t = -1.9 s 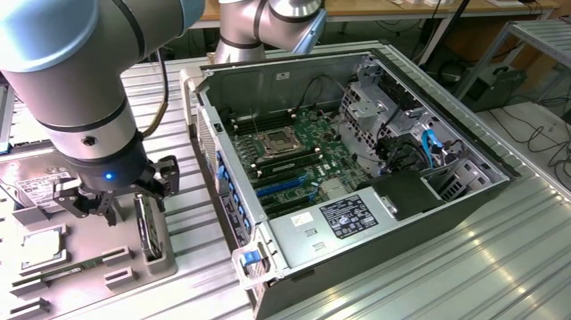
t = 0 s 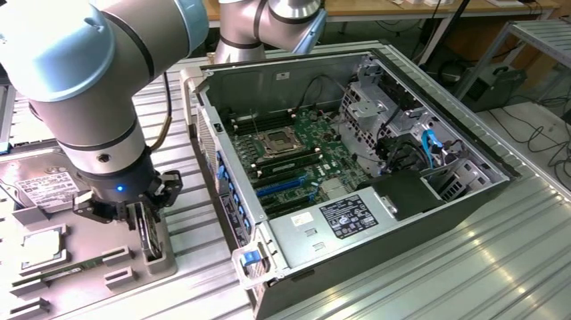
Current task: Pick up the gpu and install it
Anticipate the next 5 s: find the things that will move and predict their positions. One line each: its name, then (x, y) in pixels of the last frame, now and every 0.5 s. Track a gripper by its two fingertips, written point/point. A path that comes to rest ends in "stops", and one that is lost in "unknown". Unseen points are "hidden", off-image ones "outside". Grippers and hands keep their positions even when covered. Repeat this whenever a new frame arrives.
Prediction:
graphics card: (148, 224) (148, 224) (148, 224) (148, 224) (148, 223) (146, 221) (144, 217) (143, 215) (142, 213) (141, 211) (139, 208)
gripper: (159, 218)/(132, 225) (158, 218)/(137, 224) (154, 220)/(142, 223) (154, 220)/(142, 223) (153, 219)/(141, 222) (152, 214)/(140, 218) (150, 210)/(138, 214) (150, 208)/(137, 212) (149, 207)/(136, 210) (148, 204)/(135, 208) (148, 202)/(134, 206)

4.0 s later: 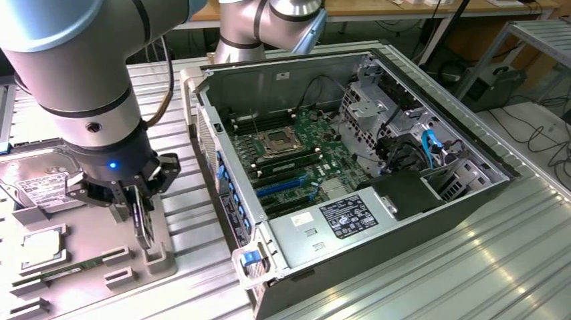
graphics card: (142, 213) (141, 211) (139, 208) (138, 206) (131, 191) (123, 172) (115, 152) (109, 136) (105, 127) (101, 117) (97, 108)
gripper: (149, 207)/(136, 210) (148, 204)/(135, 208) (148, 202)/(134, 206) (146, 199)/(133, 203) (142, 187)/(127, 190) (134, 167)/(118, 171) (128, 149)/(110, 153) (120, 129)/(101, 132) (117, 121)/(98, 124) (116, 118)/(96, 121) (113, 111)/(93, 114)

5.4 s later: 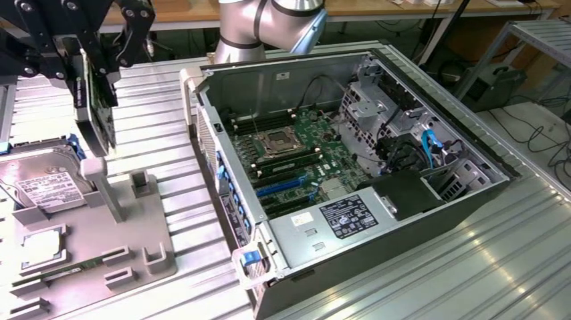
graphics card: (95, 100) (92, 93) (93, 88) (106, 85) (122, 82) (136, 80) (152, 77) (170, 75) (187, 72) (201, 70) (217, 68)
gripper: (111, 103)/(90, 106) (107, 93)/(85, 96) (107, 93)/(86, 95) (123, 90)/(102, 93) (138, 88)/(117, 91) (149, 87)/(130, 89) (161, 85)/(142, 88) (176, 83)/(158, 86) (196, 81)/(179, 83) (208, 79)/(191, 81) (219, 77)/(202, 80)

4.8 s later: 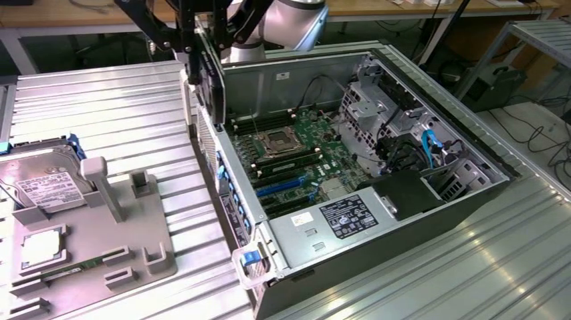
graphics card: (210, 69) (226, 67) (239, 65) (252, 64) (268, 62) (285, 59) (301, 57) (313, 55) (326, 54) (339, 52) (352, 51)
gripper: (215, 78)/(198, 80) (229, 76)/(213, 78) (243, 74)/(227, 76) (253, 73)/(238, 75) (269, 71)/(254, 73) (281, 69)/(267, 71) (298, 67)/(284, 69) (311, 65)/(299, 67) (330, 61)/(318, 63) (345, 59)/(334, 60) (353, 58)/(342, 59)

